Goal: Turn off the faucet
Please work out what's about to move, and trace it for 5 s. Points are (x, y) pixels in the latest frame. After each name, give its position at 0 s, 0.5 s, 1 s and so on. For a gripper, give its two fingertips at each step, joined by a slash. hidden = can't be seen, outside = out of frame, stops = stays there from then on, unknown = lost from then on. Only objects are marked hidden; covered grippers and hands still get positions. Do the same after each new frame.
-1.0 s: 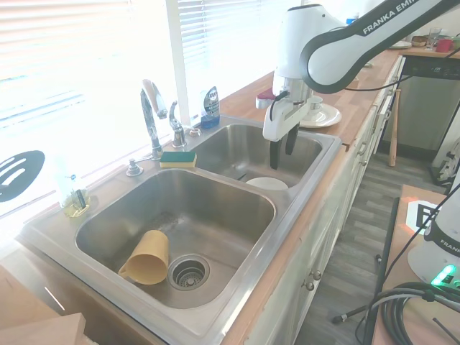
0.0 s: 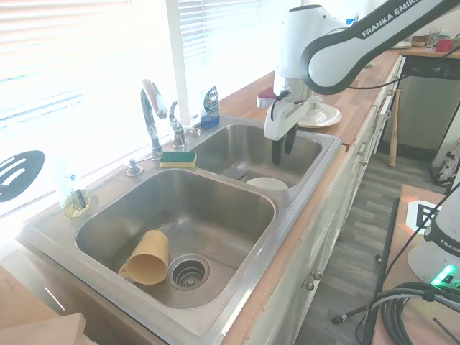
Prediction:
chrome faucet handle: (174, 118) (174, 118) (174, 118) (174, 118) (174, 118) (174, 118) (179, 120) (183, 121) stops
robot gripper: (277, 165)/(287, 153) (278, 162)/(285, 157) (256, 151)/(259, 149) (205, 125)/(207, 124) (172, 104)/(174, 103) (169, 104)/(172, 103) (173, 111)/(175, 110) (178, 119)/(180, 117) (184, 119)/(186, 117) (204, 123)/(206, 122) (244, 142)/(246, 141)

